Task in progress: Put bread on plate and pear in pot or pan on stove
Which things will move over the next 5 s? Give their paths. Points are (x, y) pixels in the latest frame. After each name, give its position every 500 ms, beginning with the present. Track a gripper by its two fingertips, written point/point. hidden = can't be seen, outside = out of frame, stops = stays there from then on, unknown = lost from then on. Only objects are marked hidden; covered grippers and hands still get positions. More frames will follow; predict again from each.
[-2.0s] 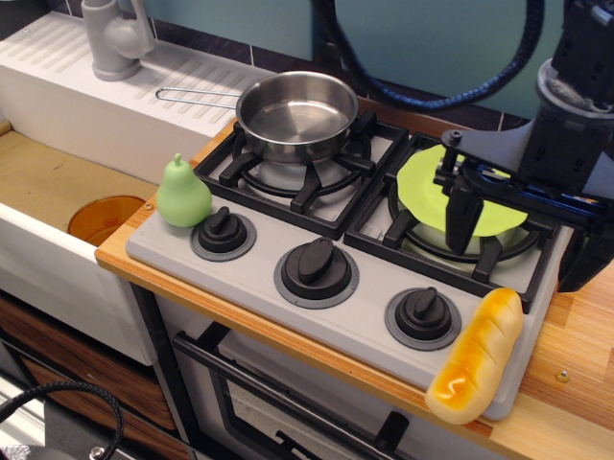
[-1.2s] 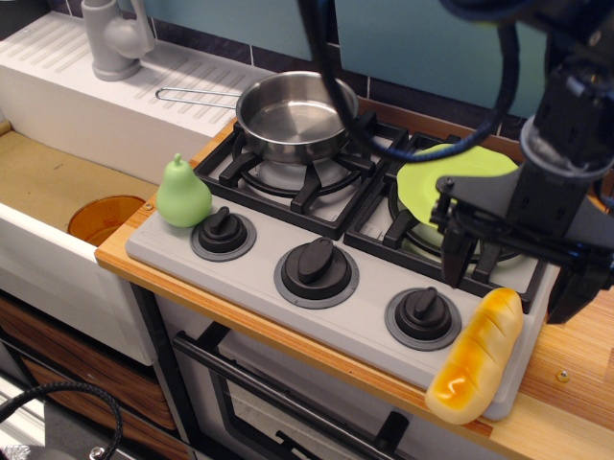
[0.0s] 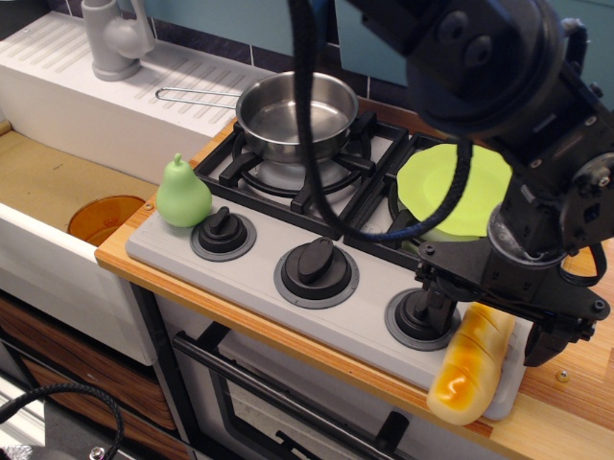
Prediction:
toy bread loaf: (473, 355) (480, 358) (499, 368) (508, 321) (508, 240) (492, 169) (485, 164) (481, 176) (477, 188) stops
black robot gripper: (435, 332)/(531, 365) (448, 345)/(538, 379) (468, 352)/(542, 377) (477, 304)/(545, 326) (478, 227)/(548, 250) (468, 160)/(528, 181) (464, 156)/(519, 175) (462, 150)/(536, 177) (460, 145)/(553, 178) (402, 109)/(490, 139) (326, 65)/(411, 92)

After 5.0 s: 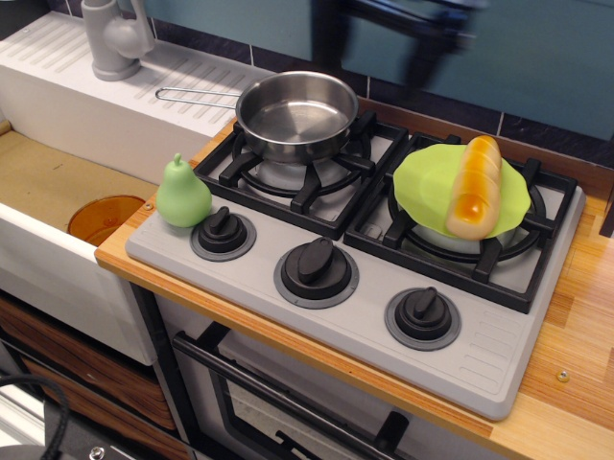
green toy pear: (183, 195) (183, 195) (183, 195) (183, 195) (183, 195) (183, 195) (183, 195) (178, 192) (181, 192) (200, 162) (216, 82)
black robot gripper: (326, 65)/(411, 92) (256, 85)/(327, 119) (176, 103)/(243, 136) (143, 119)/(211, 150) (129, 129)/(196, 160) (134, 160)/(200, 188) (143, 195)/(206, 221) (149, 196)/(205, 217) (153, 196)/(209, 218) (170, 166)/(228, 189) (185, 86)/(247, 111)

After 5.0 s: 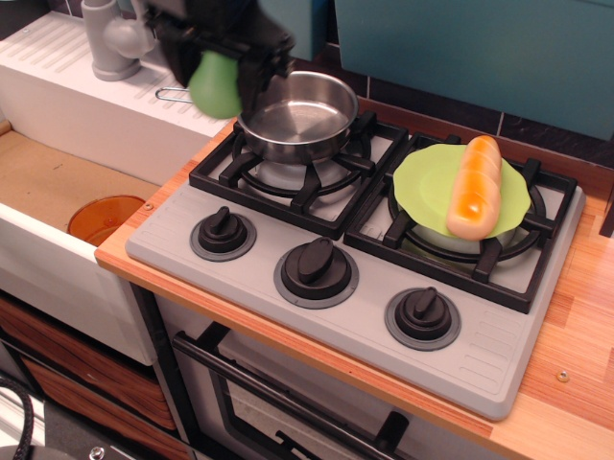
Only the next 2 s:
green toy pear: (216, 82) (266, 44) (289, 65) (297, 83) (306, 102)
black robot gripper: (185, 86)/(247, 111) (234, 44)/(296, 67) (259, 68)/(318, 89) (268, 76)/(338, 102) (276, 84)/(359, 114)

